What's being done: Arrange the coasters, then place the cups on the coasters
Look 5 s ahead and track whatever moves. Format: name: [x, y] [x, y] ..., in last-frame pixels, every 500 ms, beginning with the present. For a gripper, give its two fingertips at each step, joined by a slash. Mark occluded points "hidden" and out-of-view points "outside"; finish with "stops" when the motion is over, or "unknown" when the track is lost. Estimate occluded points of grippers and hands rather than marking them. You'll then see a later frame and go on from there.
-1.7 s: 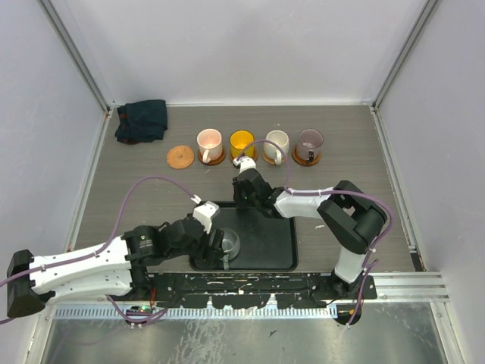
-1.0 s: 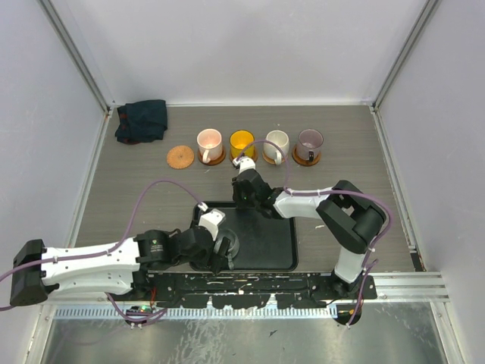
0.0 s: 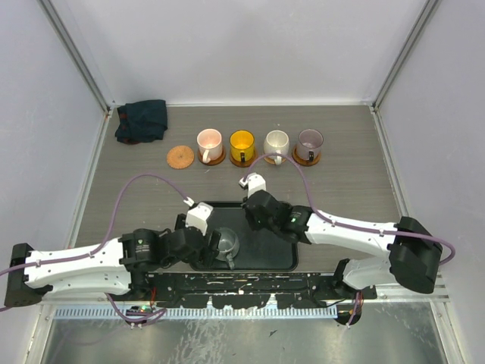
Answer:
robot's left gripper: [196, 239]/[219, 251] [180, 234]/[204, 240] [175, 235]/[200, 240] [175, 235]/[199, 240] [177, 233]/[201, 239] [184, 234]/[207, 246] [197, 245]/[219, 260] [201, 251]/[223, 262] [202, 251]/[219, 260] [205, 253]/[221, 260] [206, 254]/[219, 260]
robot's right gripper: [248, 216]/[248, 216] [246, 249]/[246, 249] [236, 261]/[236, 261] [226, 267]/[226, 267] [220, 267]/[220, 266] [226, 237]/[235, 227] [258, 206]/[275, 199] [262, 205]/[277, 199] [261, 206]/[276, 200] [259, 206]/[274, 200] [258, 206]/[273, 201]

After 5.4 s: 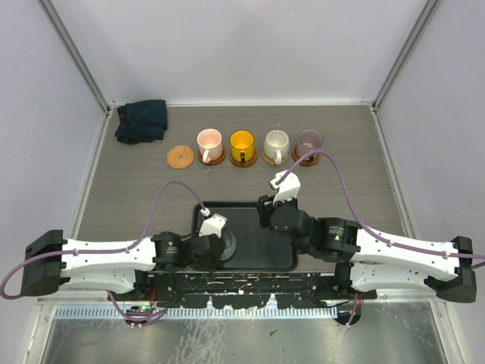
grey mug: [223, 245] [224, 243] [221, 243] [208, 217] [180, 173] [178, 158] [179, 152] stops
robot's left gripper: [207, 255]/[218, 260] [210, 257]/[214, 259] [207, 254]/[211, 256] [199, 233]/[204, 235] [172, 191]/[177, 191] [173, 173]/[177, 173] [176, 165]/[180, 165] stops
robot's right gripper: [257, 206]/[272, 201] [257, 208]/[272, 202] [261, 208]/[276, 203] [274, 203]/[289, 200] [280, 200]/[294, 198] [282, 194]/[296, 193] [281, 194]/[294, 193] [279, 195]/[292, 194] stops

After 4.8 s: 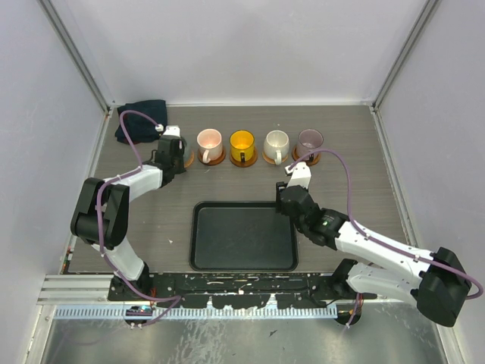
robot's left gripper: [175, 164]/[179, 164] [175, 164]/[179, 164] [174, 166]/[178, 165] [174, 166]/[178, 165] [174, 166]/[178, 166] [173, 164]/[180, 164] [169, 163]/[184, 161] [162, 160]/[180, 158] [156, 167]/[175, 165] [162, 172]/[180, 170] [162, 167]/[180, 165]

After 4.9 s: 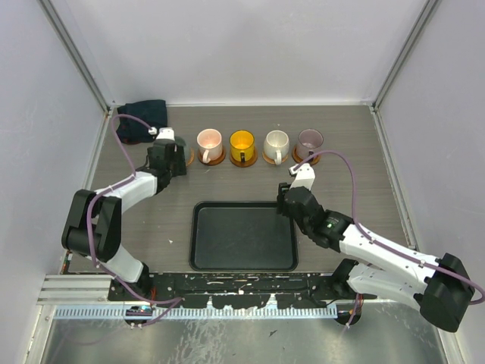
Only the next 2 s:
robot's left gripper: [162, 167]/[180, 165] [159, 169]/[177, 167] [159, 169]/[177, 167] [154, 157]/[180, 154] [144, 166]/[172, 161]
robot's right gripper: [278, 197]/[291, 196] [278, 197]/[291, 196] [278, 197]/[290, 196] [277, 194]/[296, 193] [311, 175]/[331, 181]

